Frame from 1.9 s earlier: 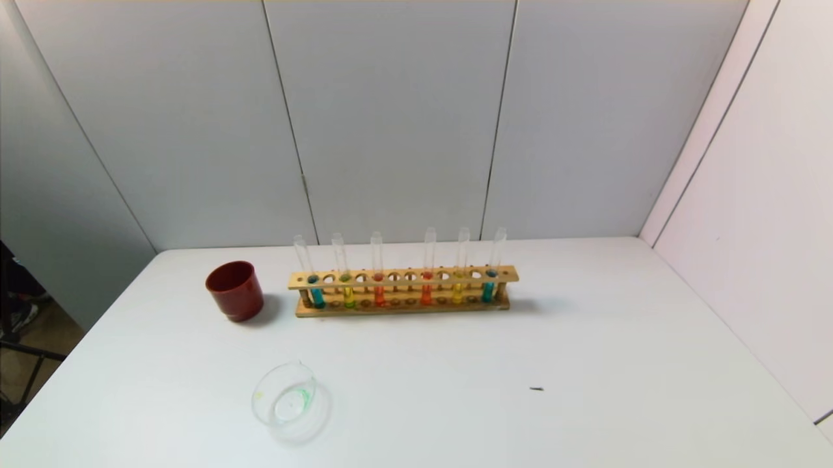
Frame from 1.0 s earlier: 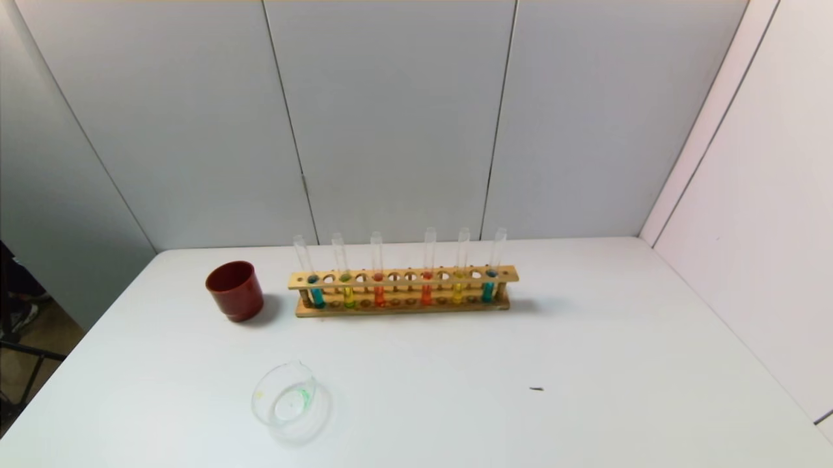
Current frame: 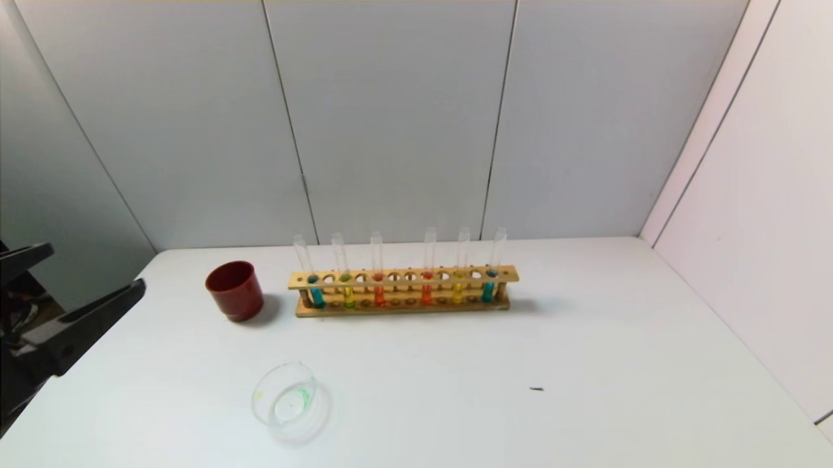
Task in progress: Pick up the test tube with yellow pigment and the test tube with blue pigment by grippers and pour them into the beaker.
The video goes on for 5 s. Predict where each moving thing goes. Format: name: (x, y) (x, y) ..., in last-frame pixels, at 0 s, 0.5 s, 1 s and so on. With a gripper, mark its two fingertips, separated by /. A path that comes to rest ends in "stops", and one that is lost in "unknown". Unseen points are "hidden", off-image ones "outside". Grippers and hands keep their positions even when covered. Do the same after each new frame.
test tube with blue pigment: (310, 272) (310, 272) (310, 272) (310, 272) (310, 272) (310, 272) (310, 272) (310, 272) (310, 272) (306, 264) (298, 246)
robot's left gripper: (67, 257)/(147, 287) (200, 214)/(266, 232) (250, 224)/(309, 230) (266, 249)/(320, 252) (272, 257)/(325, 258) (277, 259)/(329, 260) (288, 255)/(326, 256) (305, 256)/(313, 256) (306, 255)/(314, 256) (303, 248)/(311, 249) (295, 228)/(304, 228)

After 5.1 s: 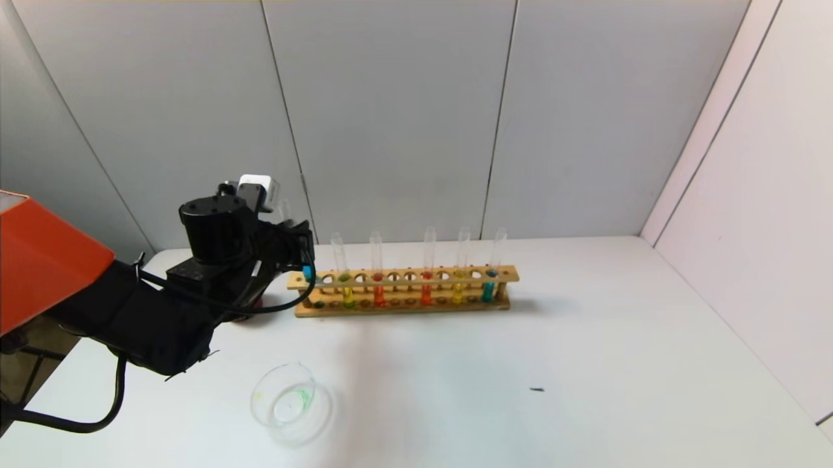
test tube with blue pigment: (297, 243) (286, 219) (237, 263) (185, 312) (141, 355) hidden hidden hidden hidden (193, 407) (187, 413)
robot's left gripper: (295, 225)/(303, 225) (287, 200)/(296, 201) (239, 204)/(250, 206) (187, 271)/(199, 276) (162, 328)/(174, 335) (174, 364)/(184, 372) (204, 377)/(211, 386) (240, 382)/(244, 392) (231, 382)/(234, 393) (225, 387)/(227, 399) (216, 398)/(217, 411)

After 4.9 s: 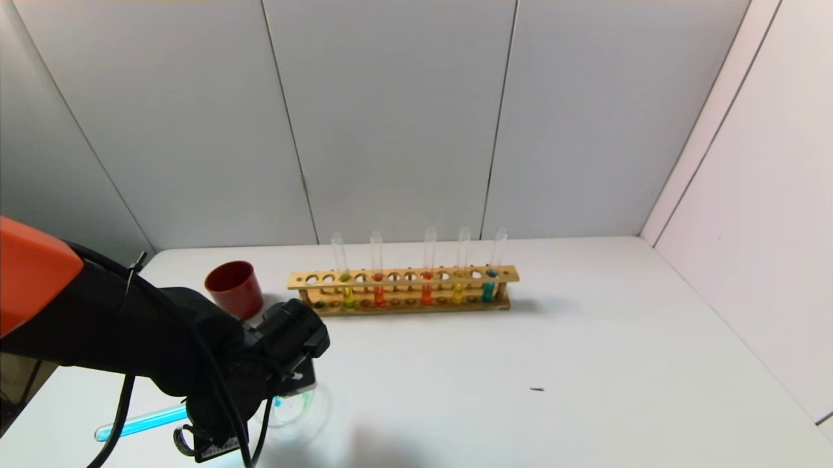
test tube with blue pigment: (187, 412) (187, 412) (190, 401) (191, 396) (193, 395) (199, 383) (207, 348) (211, 302) (215, 257) (219, 229) (225, 238)
robot's left gripper: (218, 396)/(219, 408) (216, 401)/(216, 414) (218, 392)/(218, 404) (218, 390)/(217, 402) (217, 391)/(216, 404) (230, 381)/(232, 393) (232, 318)/(240, 326) (213, 257)/(222, 261) (222, 224)/(232, 227) (225, 207)/(234, 209) (229, 213)/(238, 214)

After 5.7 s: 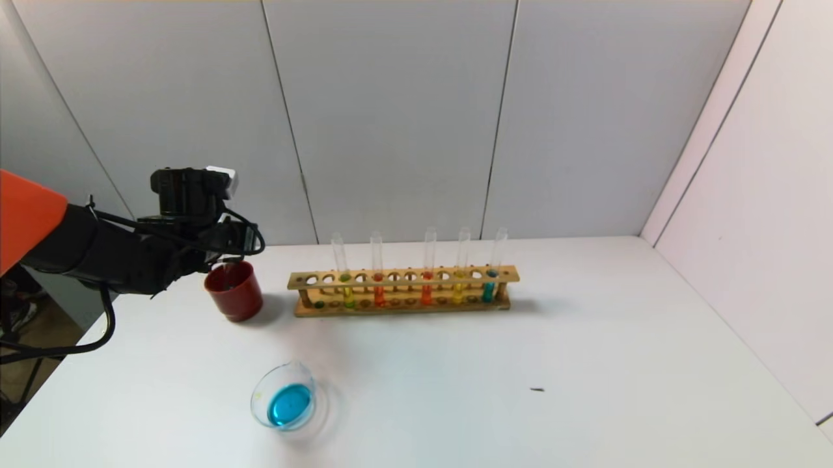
test tube with blue pigment: (233, 250) (235, 257) (238, 264) (239, 269) hidden hidden hidden (239, 269) stops
robot's left gripper: (233, 230)/(242, 231) (224, 240)/(247, 243) (201, 221)/(258, 227) (204, 230)/(271, 237) (235, 260)/(303, 264) (277, 251)/(337, 255) (300, 253)/(356, 257) (314, 250)/(366, 253) (321, 249)/(363, 252) (339, 250)/(348, 251) (336, 244)/(345, 245)

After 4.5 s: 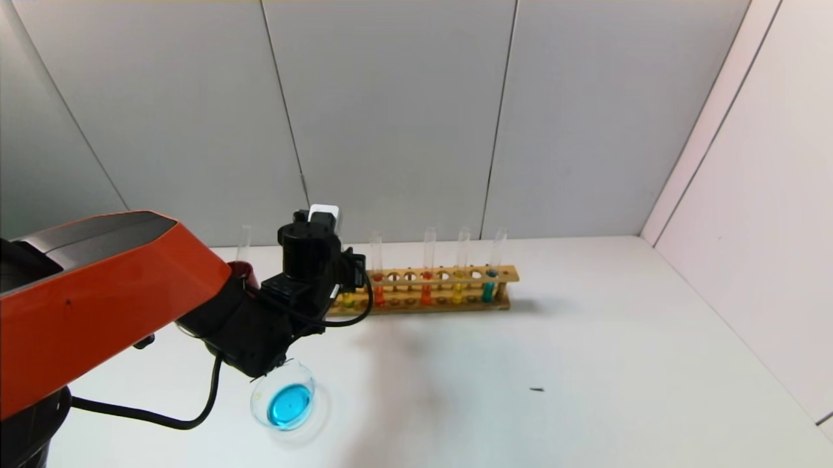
test tube with yellow pigment: (344, 270) (342, 263) (340, 254) (333, 234) (316, 208) (278, 232) (247, 278) (228, 320) hidden hidden hidden
robot's left gripper: (339, 250)/(348, 251) (337, 245)/(345, 246) (333, 234)/(342, 235) (328, 216)/(338, 217) (320, 194)/(330, 195) (287, 211)/(298, 213) (252, 254)/(264, 258) (242, 298)/(251, 304) (238, 334)/(245, 342) (244, 363)/(250, 372) (239, 386)/(243, 397)

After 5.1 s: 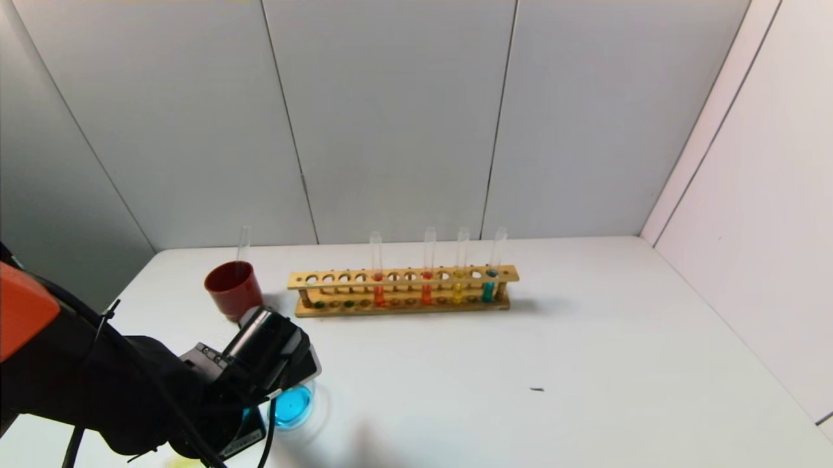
test tube with yellow pigment: hidden (197, 419) (194, 413) (188, 407) (184, 398) (180, 377) (178, 376) (182, 377) (196, 364) (209, 330) (215, 286)
robot's left gripper: (239, 390)/(243, 401) (232, 399)/(234, 412) (225, 398)/(227, 411) (219, 395)/(220, 408) (213, 389)/(213, 402) (212, 373)/(211, 386) (207, 376)/(205, 389) (210, 377)/(208, 390) (230, 360)/(230, 373) (239, 302)/(247, 310) (235, 250)/(245, 255)

